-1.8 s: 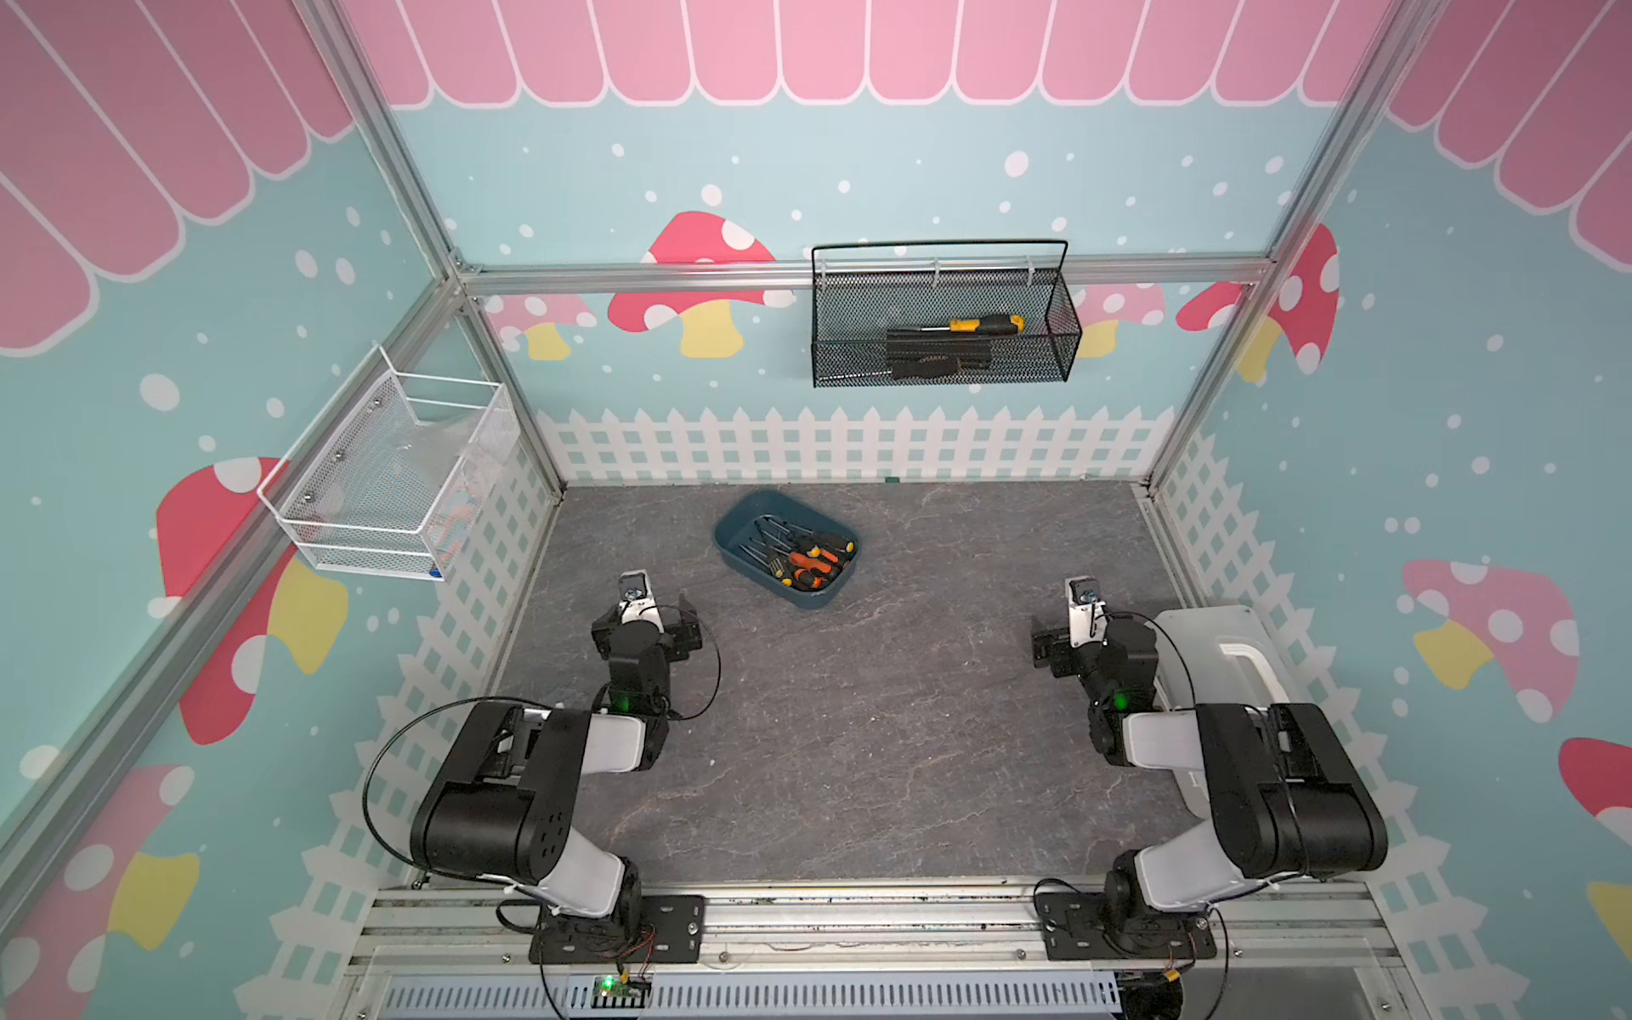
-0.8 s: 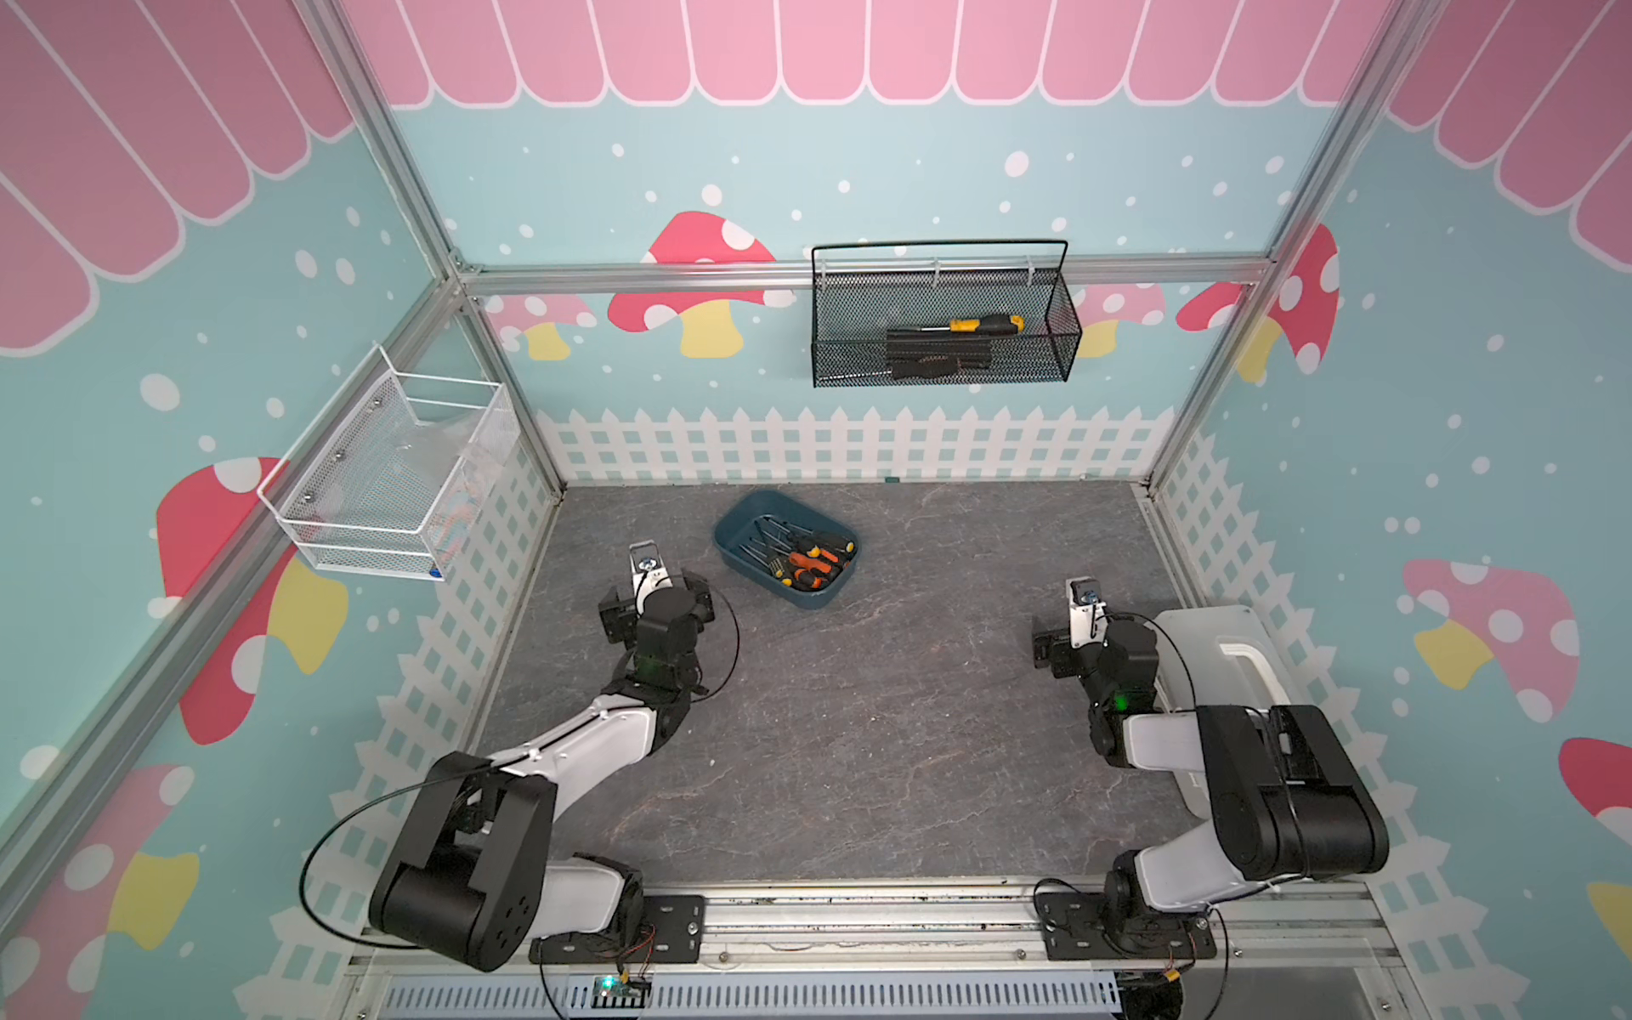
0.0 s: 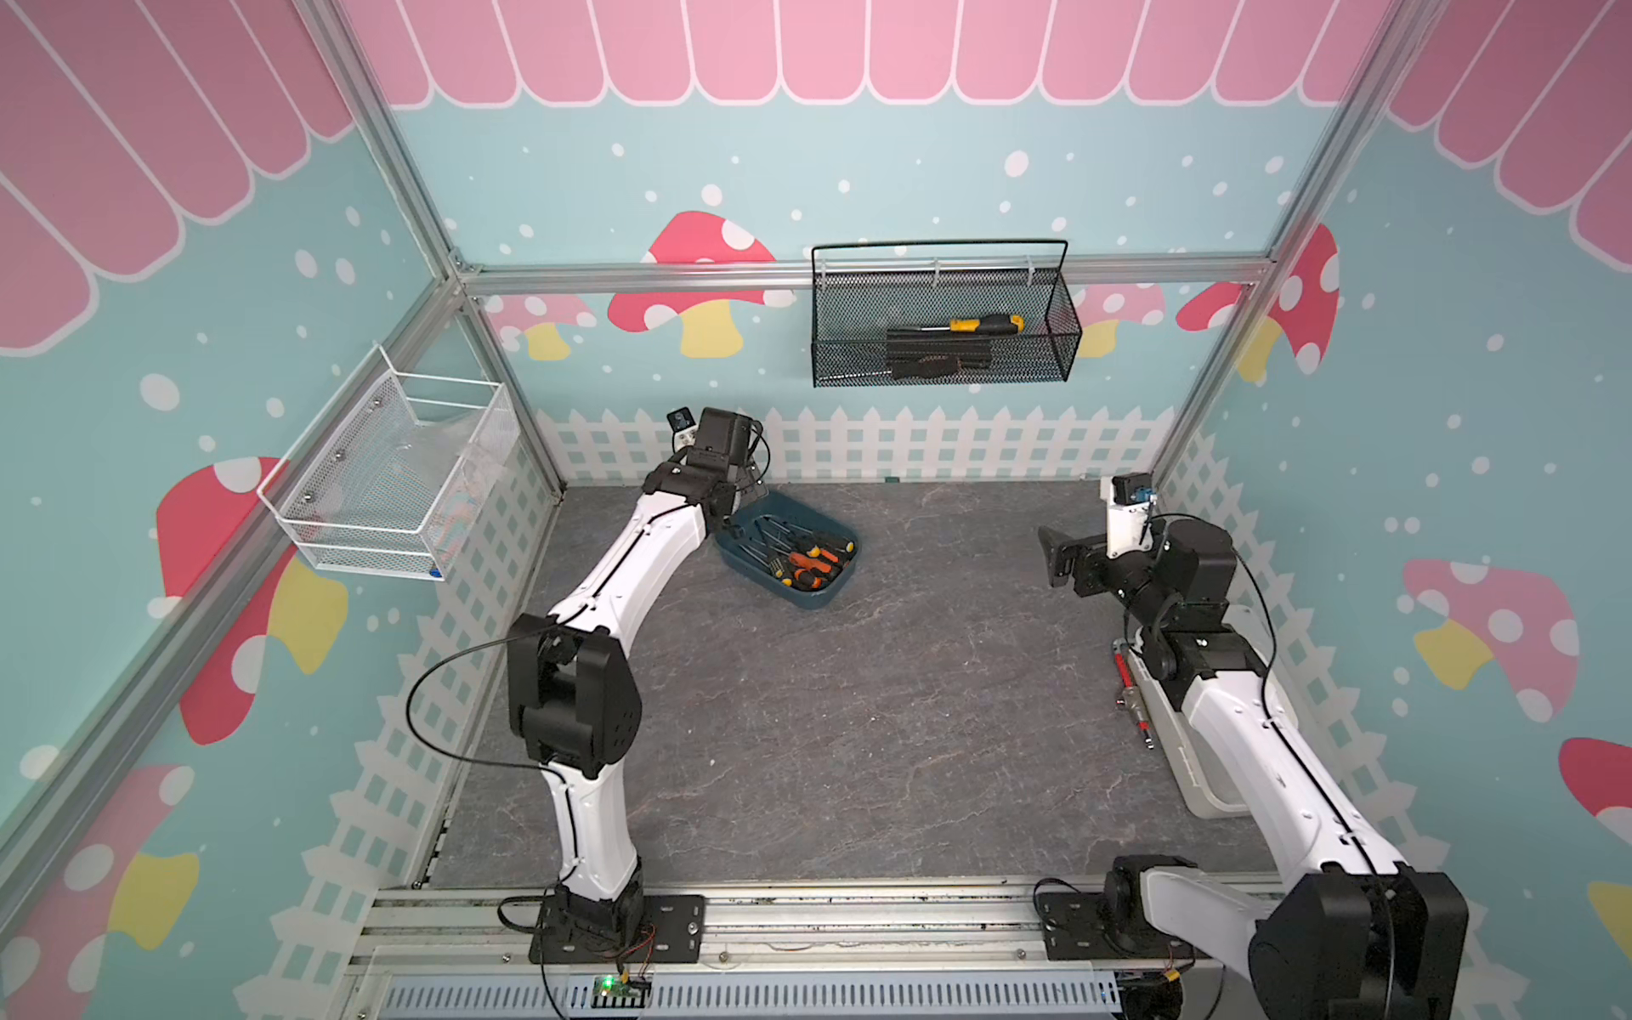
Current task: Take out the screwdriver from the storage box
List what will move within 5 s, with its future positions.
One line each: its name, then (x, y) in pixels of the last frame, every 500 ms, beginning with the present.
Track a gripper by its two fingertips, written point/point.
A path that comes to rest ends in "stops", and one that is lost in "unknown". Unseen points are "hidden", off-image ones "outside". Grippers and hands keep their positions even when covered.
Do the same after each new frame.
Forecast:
teal storage box: (785, 548) (785, 548) (785, 548) (785, 548) (787, 549) (798, 561) (824, 602) (849, 642) (856, 665) stops
orange-handled screwdriver: (798, 556) (798, 556) (798, 556) (798, 556) (799, 558) (805, 575) (826, 620) (847, 664) (858, 690) stops
black screwdriver with yellow cap: (808, 548) (808, 548) (808, 548) (808, 548) (809, 550) (816, 565) (839, 612) (862, 659) (871, 682) stops
black and yellow striped screwdriver: (816, 543) (816, 543) (816, 543) (816, 543) (817, 545) (826, 561) (850, 609) (875, 658) (884, 684) stops
robot's left gripper: (682, 500)/(738, 476) (700, 547)/(740, 520) (705, 555)/(737, 531) (713, 554)/(733, 539) (720, 547)/(723, 545) (724, 550)/(727, 548) (746, 574)/(749, 573) (781, 596)/(785, 595) (792, 618)/(796, 617) (785, 625)/(789, 624) (782, 626)/(786, 625)
robot's right gripper: (1042, 530)/(1108, 516) (989, 577)/(1040, 559) (978, 574)/(1026, 555) (978, 573)/(1021, 556) (980, 576)/(1021, 560) (984, 577)/(1025, 561) (930, 622)/(972, 605) (877, 673)/(915, 652) (871, 681)/(905, 666) (870, 683)/(892, 675) (854, 670)/(874, 662)

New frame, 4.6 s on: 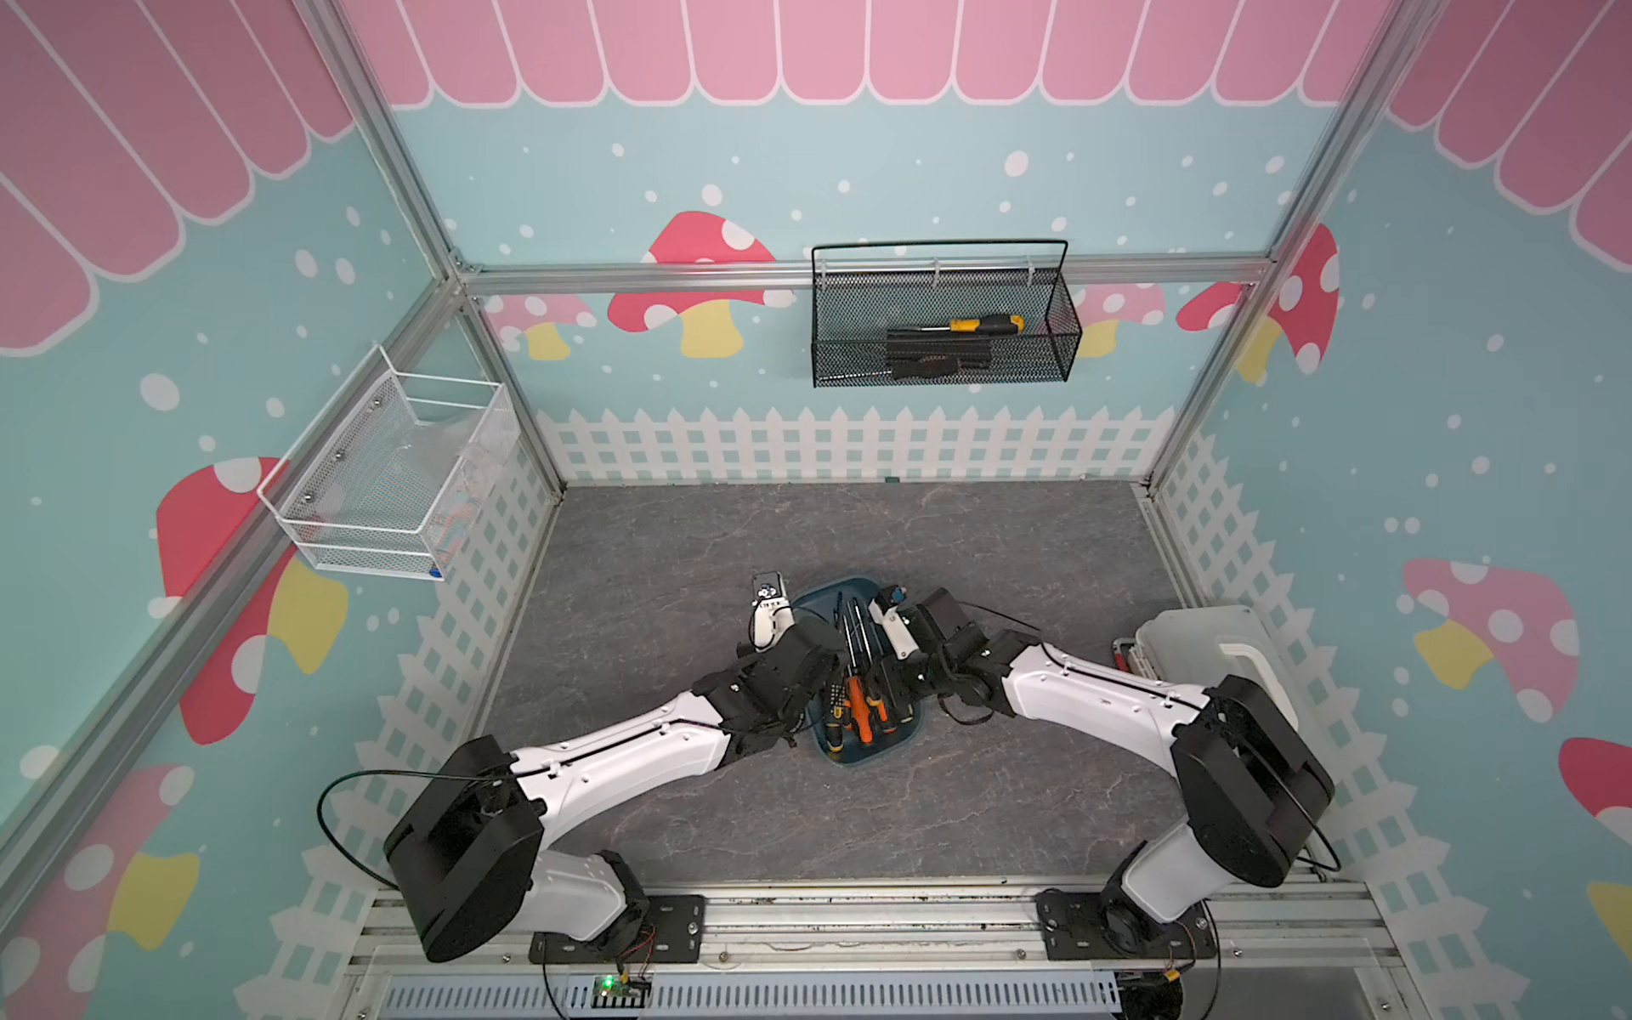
robot's right gripper: (868, 680)/(888, 672) (854, 670)/(873, 663) (847, 668)/(866, 660) (845, 666)/(853, 662) (854, 669)/(857, 668) (858, 675)/(876, 667) (857, 695)/(874, 687) stops

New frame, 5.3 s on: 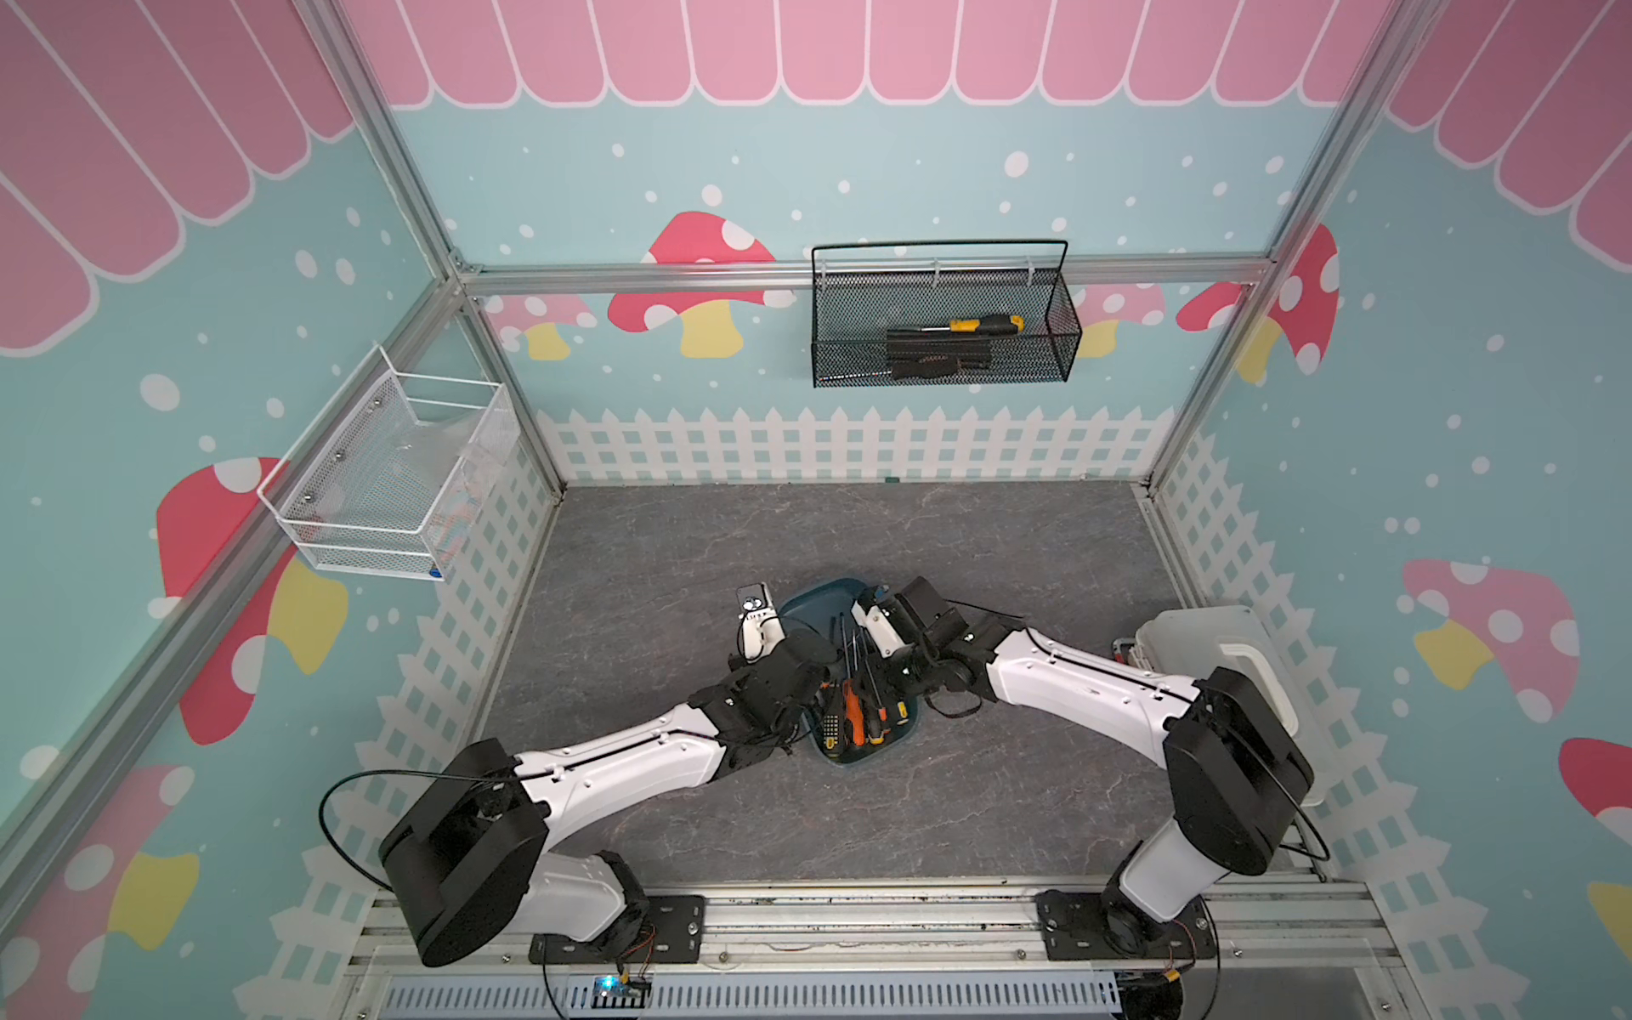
teal storage box: (849, 671) (847, 668) (836, 666) (838, 665) (840, 664) (840, 664) (840, 663) (838, 657) (824, 655) stops
orange-handled screwdriver: (852, 699) (849, 699) (841, 696) (846, 691) (853, 685) (867, 682) (899, 700) (930, 735) (914, 738) (898, 726) (888, 697)
black screwdriver with yellow cap: (864, 694) (864, 694) (857, 691) (856, 692) (855, 693) (853, 693) (853, 688) (854, 683) (839, 680) stops
robot's left gripper: (775, 630)/(779, 629) (775, 630)/(778, 629) (766, 632)/(770, 631) (767, 631)/(771, 630) (768, 632)/(772, 631) (768, 631)/(772, 630) (768, 615)/(772, 614) (780, 602)/(784, 602) (767, 597)/(771, 597) (756, 597)/(759, 597) (754, 598)/(757, 598)
robot's right gripper: (854, 688)/(872, 681) (840, 689)/(858, 683) (830, 686)/(847, 680) (833, 687)/(845, 684) (839, 684)/(849, 681) (845, 664)/(855, 661) (898, 673)/(908, 670) (923, 716)/(934, 714) (903, 719)/(914, 718) (890, 713)/(901, 713) (880, 680)/(890, 681)

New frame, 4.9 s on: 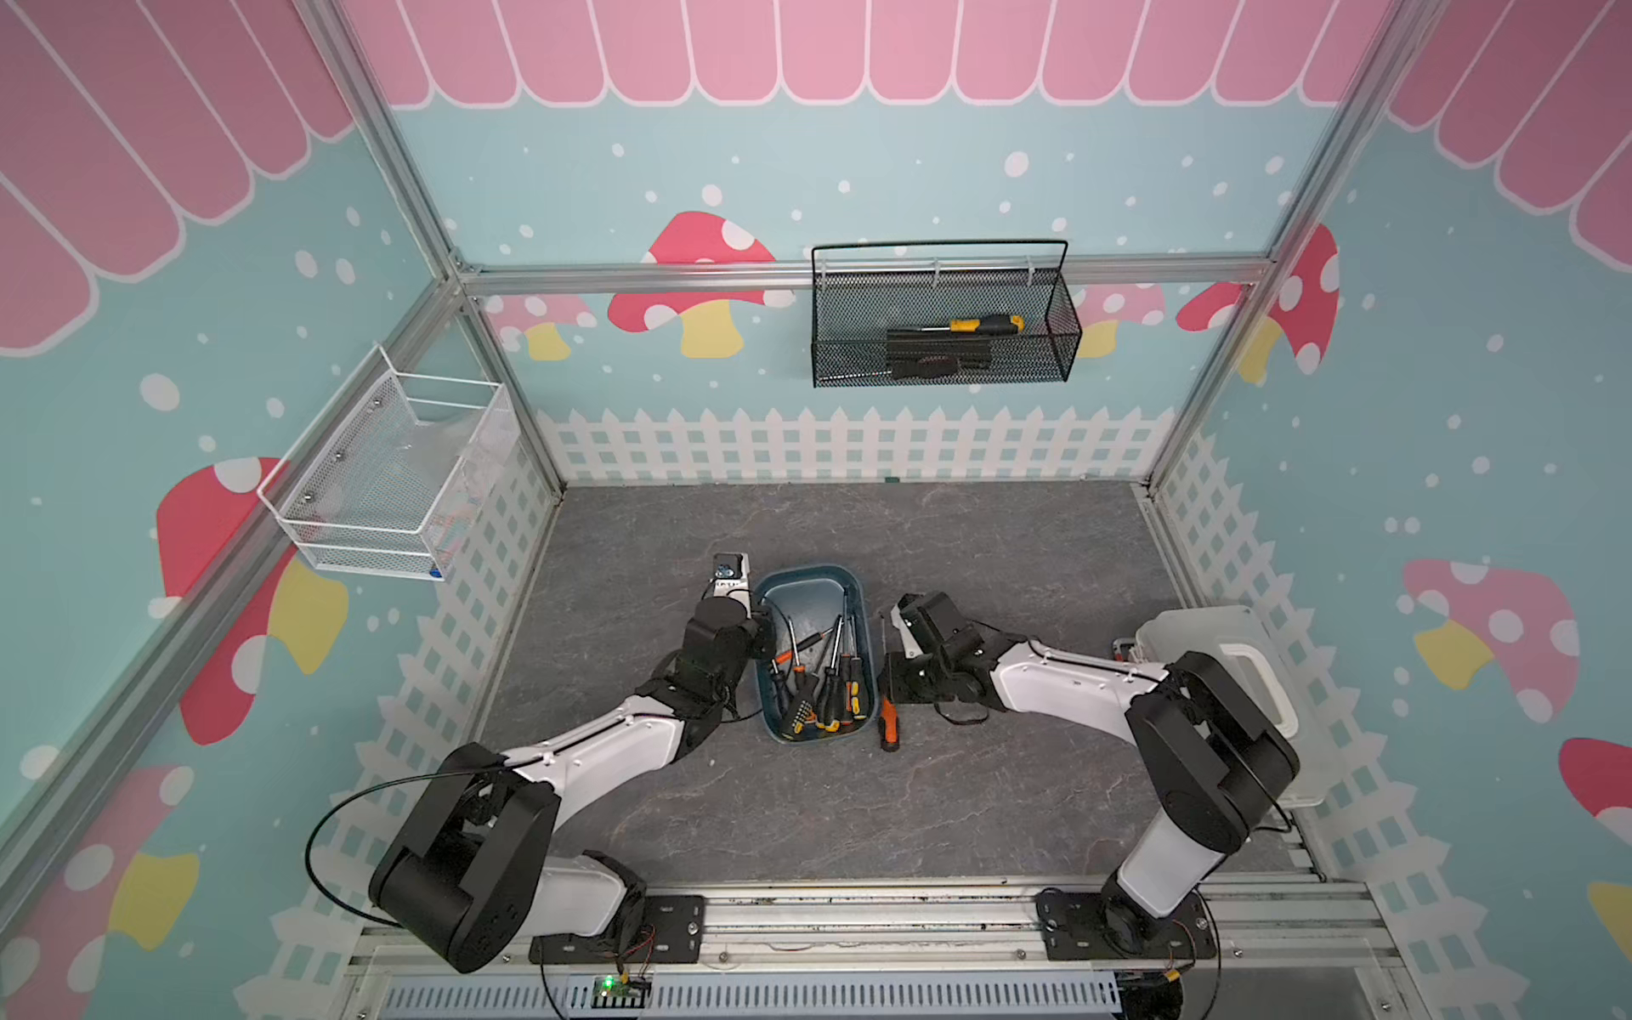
robot's right gripper: (879, 684)/(890, 684) (886, 671)/(897, 672) (890, 671)/(903, 671) (889, 674)/(906, 674) (888, 671)/(908, 672) (895, 666)/(917, 667) (871, 686)/(893, 681) (800, 684)/(825, 682) (795, 694)/(820, 693) (785, 694)/(809, 694) (791, 690)/(805, 690)

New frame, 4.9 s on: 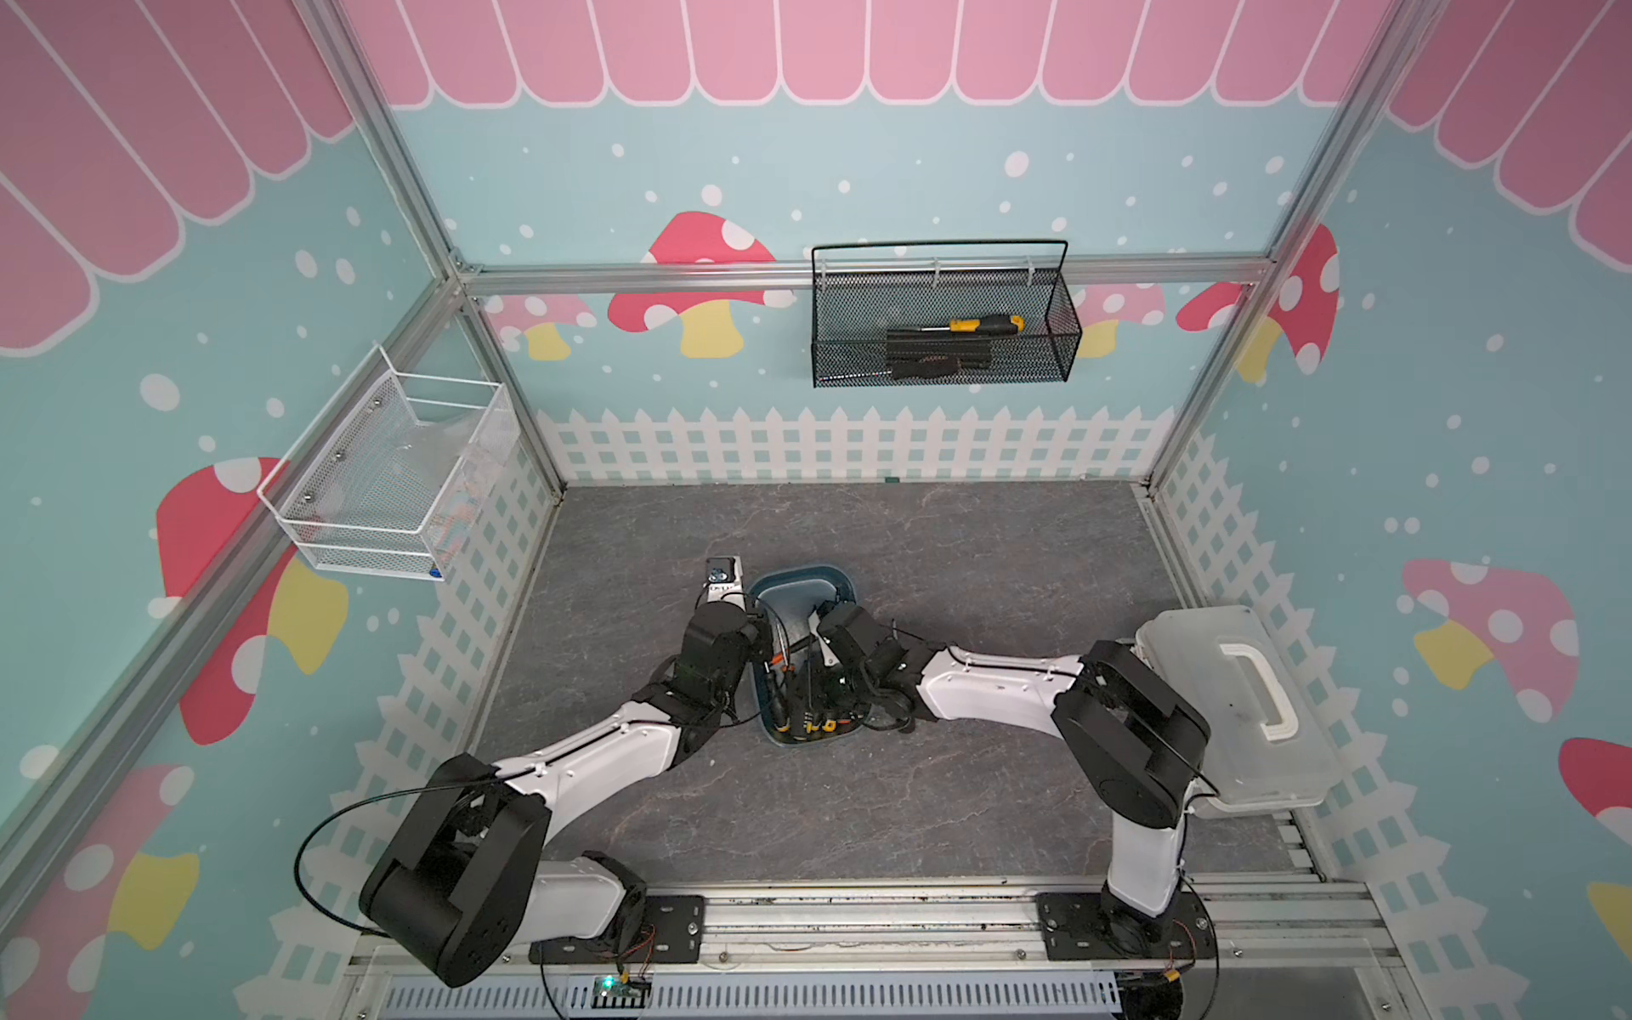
black screwdriver with yellow cap: (826, 683) (842, 674) (877, 679) (915, 685) (934, 685) stops
robot's right gripper: (790, 692)/(804, 692) (804, 673)/(818, 672) (891, 668)/(905, 666) (917, 693)/(932, 691) (922, 690)/(936, 688) (918, 683)/(932, 681) (918, 682)/(931, 681) (916, 682)/(934, 681) (916, 680)/(935, 680) (920, 666)/(943, 666) (875, 645)/(901, 639)

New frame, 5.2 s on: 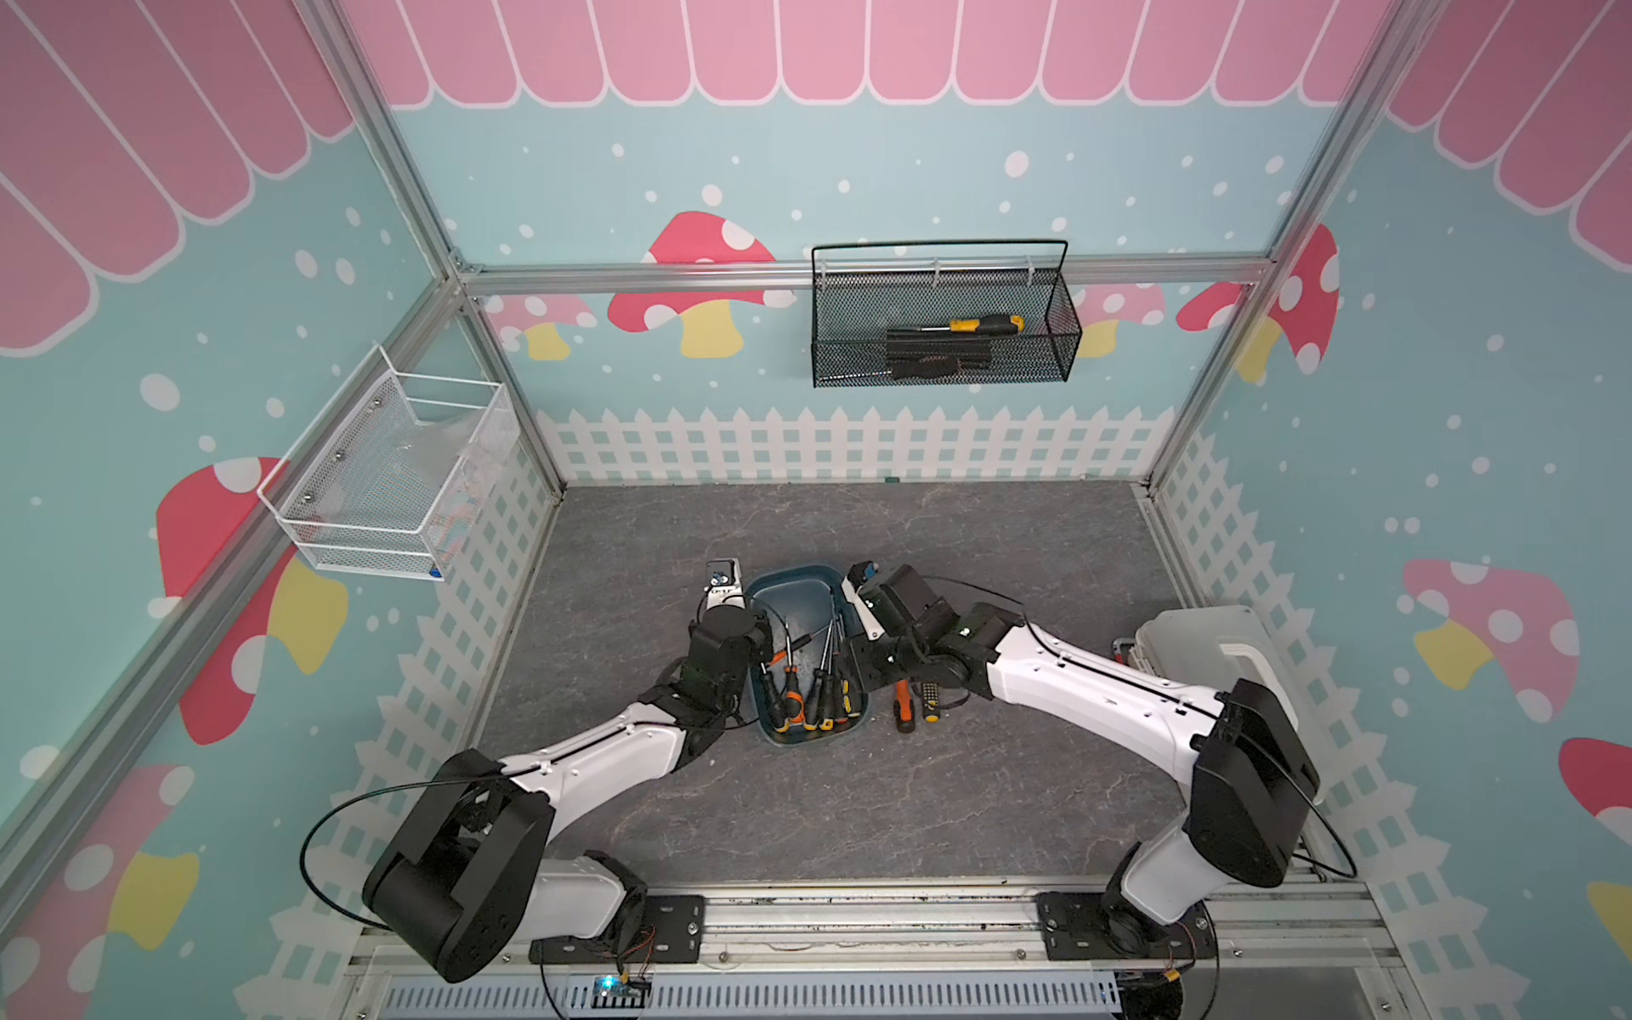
black and yellow striped screwdriver: (844, 683) (842, 683) (840, 683) (838, 682) (836, 679) (836, 673) (839, 671) (846, 667) (869, 666) (906, 673) (944, 679)
robot's right gripper: (841, 661)/(867, 652) (829, 678)/(854, 667) (821, 686)/(845, 675) (818, 688)/(840, 679) (820, 682)/(837, 677) (826, 673)/(841, 668) (829, 667)/(837, 665) (841, 660)/(849, 657) (847, 653)/(854, 650) (894, 648)/(903, 645) (945, 672)/(954, 671)

